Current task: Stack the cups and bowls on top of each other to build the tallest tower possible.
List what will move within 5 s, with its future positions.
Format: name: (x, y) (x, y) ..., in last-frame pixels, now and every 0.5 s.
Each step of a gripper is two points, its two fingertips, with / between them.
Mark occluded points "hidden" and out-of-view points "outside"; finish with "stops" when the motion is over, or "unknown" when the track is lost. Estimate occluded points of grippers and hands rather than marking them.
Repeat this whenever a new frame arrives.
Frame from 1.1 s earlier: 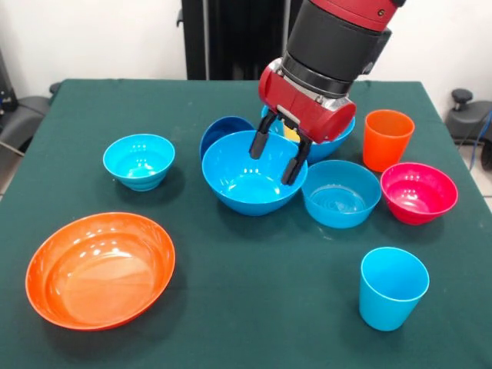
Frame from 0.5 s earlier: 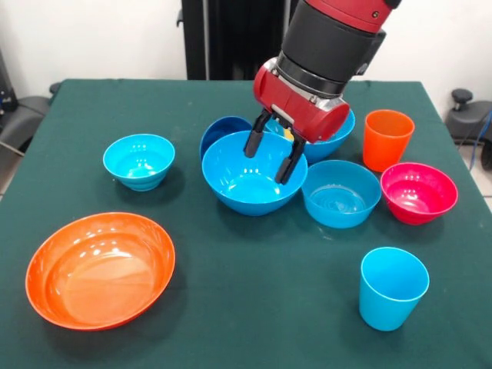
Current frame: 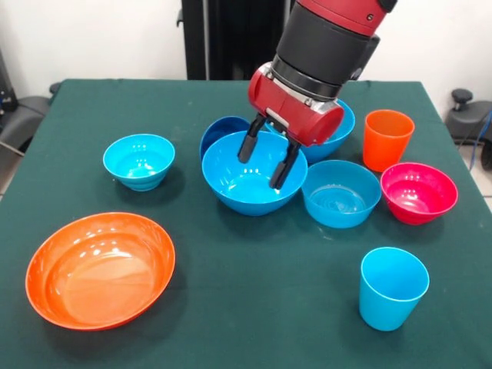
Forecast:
gripper: (271, 185)/(247, 165) (270, 183)/(247, 163) (271, 190)/(248, 170) (252, 218)/(231, 197) (244, 233)/(224, 211) (245, 225)/(225, 203) (261, 199)/(241, 176) (260, 192)/(240, 169) (258, 207)/(240, 184) (252, 223)/(236, 200) (249, 222)/(233, 199)

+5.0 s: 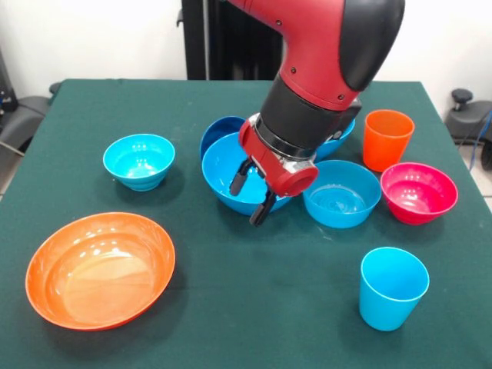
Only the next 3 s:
gripper: (251, 221)/(236, 198) (262, 221)/(247, 198) (290, 194)/(275, 171) (293, 172)/(278, 150) (289, 173)/(275, 151) (272, 187)/(258, 165) (244, 213)/(231, 192)

